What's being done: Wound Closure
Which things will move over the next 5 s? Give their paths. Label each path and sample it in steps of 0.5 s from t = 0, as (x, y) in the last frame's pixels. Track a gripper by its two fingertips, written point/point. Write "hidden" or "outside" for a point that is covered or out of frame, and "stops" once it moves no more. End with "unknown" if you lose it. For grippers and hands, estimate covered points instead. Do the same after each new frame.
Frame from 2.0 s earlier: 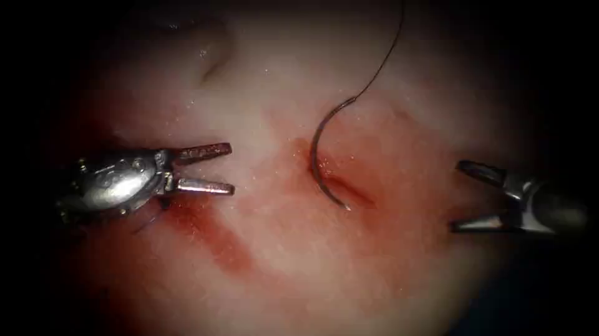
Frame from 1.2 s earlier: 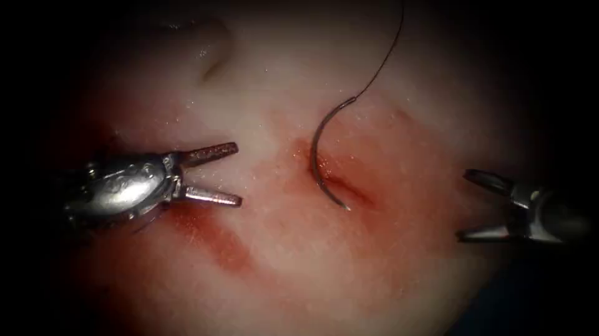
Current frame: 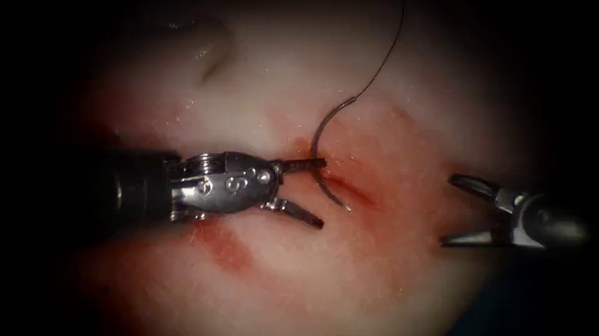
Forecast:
curved suture needle: (325, 152) (325, 152) (326, 153) (317, 153) (293, 152) (282, 169) (280, 194) (287, 211) (291, 221) (293, 230) (314, 212)
black suture thread: (387, 51) (387, 51) (389, 52) (362, 51) (293, 46) (263, 51) (260, 60) (271, 67) (278, 72) (280, 75) (306, 67)
left gripper: (326, 162)/(323, 225) (336, 174)/(329, 231) (342, 177)/(333, 231) (345, 181)/(336, 223) (337, 180)/(333, 201) (336, 205)/(332, 219) (333, 236)/(325, 251) (338, 257)/(328, 273) (338, 268)/(328, 285) (339, 274)/(328, 291) (354, 227)/(316, 297)
right gripper: (449, 179)/(441, 242) (446, 180)/(437, 243) (442, 182)/(433, 244) (442, 183)/(433, 244) (441, 184)/(433, 246) (422, 165)/(416, 228) (362, 137)/(366, 196) (301, 119)/(305, 175) (280, 124)/(284, 174) (259, 152)/(262, 168) (285, 139)/(286, 152)

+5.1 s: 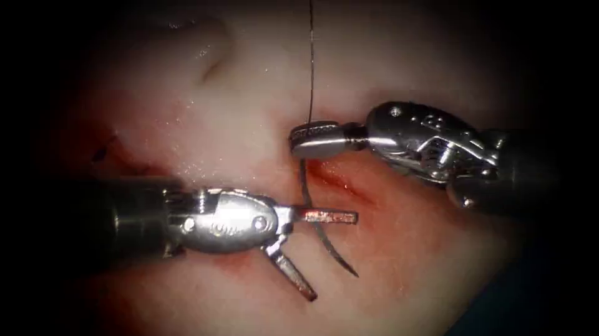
curved suture needle: (318, 209) (344, 183) (337, 182) (326, 180) (295, 173) (274, 173) (299, 205) (294, 205) (290, 204) stops
black suture thread: (312, 65) (355, 51) (352, 51) (334, 52) (261, 52) (248, 51) (305, 62) (303, 62) stops
left gripper: (358, 217)/(314, 299) (356, 179)/(328, 272) (355, 192)/(336, 257) (352, 202)/(341, 240) (336, 200)/(332, 219) (313, 204)/(308, 222) (326, 250)/(315, 268) (320, 251)/(310, 269) (315, 252)/(304, 270) stops
right gripper: (290, 136)/(291, 149) (327, 107)/(325, 119) (321, 109)/(319, 119) (314, 111)/(311, 121) (303, 110)/(297, 131) (301, 106)/(295, 139) (289, 130)/(294, 158) (280, 139)/(285, 166) (271, 148)/(277, 173) (262, 161)/(268, 182) (254, 174)/(258, 188)

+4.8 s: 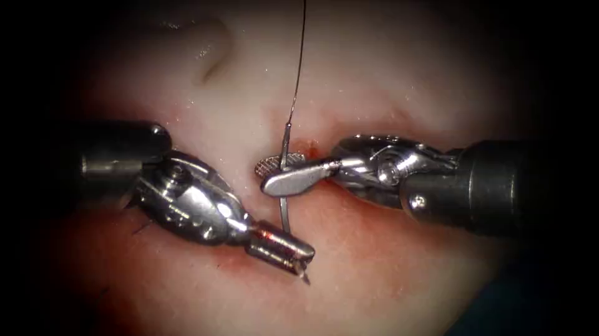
curved suture needle: (289, 204) (288, 210) (312, 194) (369, 142) (401, 114) (384, 125) (384, 118) (385, 110) (385, 107) (385, 105) (376, 114)
black suture thread: (300, 61) (303, 63) (346, 60) (423, 45) (450, 39) (444, 47) (454, 54) (465, 61) (462, 58) (459, 56) (405, 83)
left gripper: (314, 252)/(303, 271) (312, 248)/(293, 280) (320, 213)/(272, 297) (317, 214)/(300, 269) (328, 211)/(320, 246) (327, 210)/(321, 241) (325, 216)/(319, 245) (324, 222)/(316, 250) (322, 224)/(315, 251) stops
right gripper: (256, 169)/(262, 188) (256, 175)/(259, 184) (288, 148)/(289, 159) (359, 91)/(357, 103) (399, 65)/(394, 75) (384, 75)/(377, 87) (382, 72)/(375, 85) (380, 69)/(373, 84) (379, 68)/(371, 83) (378, 66)/(370, 81) (372, 81)/(364, 95)

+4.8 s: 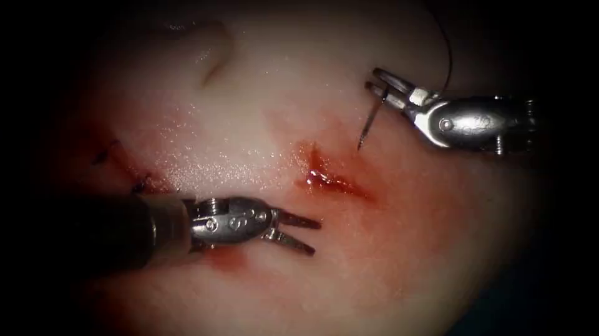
curved suture needle: (380, 105) (370, 129) (357, 144) (346, 156) (351, 162) (366, 149) (377, 134) (381, 125) (383, 116) (380, 114) (370, 123)
black suture thread: (444, 56) (347, 123) (274, 173) (248, 177) (281, 136) (368, 100) (461, 82) (463, 83) (458, 69) (440, 52) (415, 38)
left gripper: (321, 226)/(314, 252) (320, 227)/(313, 253) (319, 227)/(312, 253) (318, 228)/(312, 254) (317, 229)/(312, 254) (317, 229)/(312, 253) (321, 228)/(317, 249) (331, 224)/(328, 240) (337, 222)/(335, 237) stops
right gripper: (373, 71)/(366, 85) (369, 95)/(361, 109) (356, 113)/(348, 127) (343, 130)/(335, 144) (346, 137)/(338, 151) (358, 123)/(351, 137) (367, 107)/(359, 120) (370, 98)/(363, 111) (375, 88)/(368, 99) (375, 80)/(369, 91) (364, 84)/(360, 93)

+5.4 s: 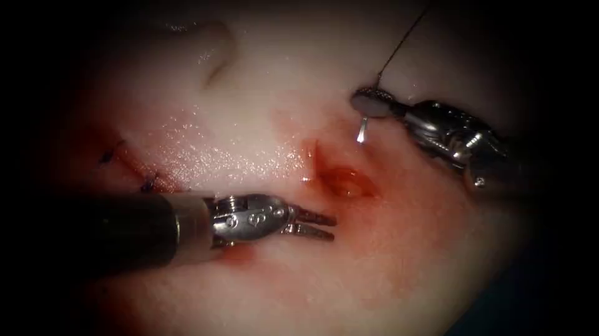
curved suture needle: (362, 133) (371, 132) (361, 145) (351, 159) (359, 159) (359, 166) (348, 178) (349, 177) (349, 176) (350, 179) (353, 199)
black suture thread: (405, 37) (417, 38) (394, 43) (370, 48) (397, 51) (405, 59) (399, 62) (403, 63) (406, 64) (407, 66) (394, 72)
left gripper: (336, 222)/(334, 237) (336, 222)/(334, 237) (336, 222)/(334, 237) (335, 222)/(333, 237) (335, 222)/(333, 237) (334, 224)/(332, 238) (331, 223)/(328, 239) (335, 211)/(332, 235) (339, 199)/(337, 231) (345, 195)/(342, 230) (357, 223)/(354, 244)
right gripper: (354, 92)/(351, 101) (365, 92)/(361, 101) (355, 109)/(343, 124) (344, 126)/(326, 147) (351, 105)/(336, 130) (352, 109)/(349, 120) (342, 125)/(337, 136) (352, 123)/(344, 142) (363, 121)/(351, 147) (372, 120)/(357, 151) (372, 121)/(357, 152)

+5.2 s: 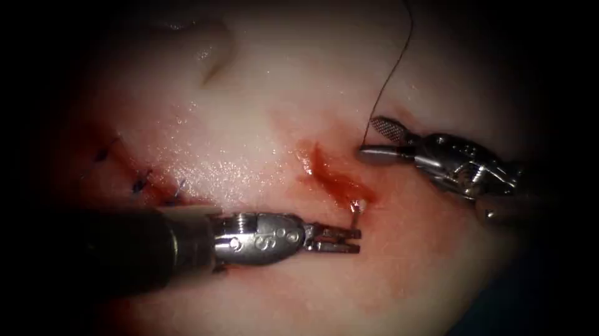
curved suture needle: (354, 207) (361, 253) (320, 273) (309, 213) (297, 168) (303, 177) (309, 178) (322, 179) (337, 180) (352, 182) (358, 185)
black suture thread: (389, 75) (379, 71) (364, 95) (331, 86) (299, 91) (263, 133) (279, 142) (288, 137) (302, 124) (328, 90) (328, 93)
left gripper: (361, 234)/(359, 249) (365, 283)/(361, 300) (324, 299)/(317, 318) (317, 241)/(314, 262) (305, 196)/(305, 217) (312, 205)/(312, 226) (315, 209)/(315, 230) (330, 209)/(329, 230) (343, 211)/(342, 231) (350, 220)/(348, 237) (356, 227)/(353, 243)
right gripper: (372, 121)/(358, 152) (372, 124)/(355, 156) (371, 128)/(356, 160) (367, 171)/(362, 187) (345, 191)/(343, 199) (333, 176)/(332, 184) (387, 167)/(382, 186) (388, 160)/(379, 188) (387, 157)/(376, 189) (377, 164)/(368, 185) (373, 160)/(362, 180)

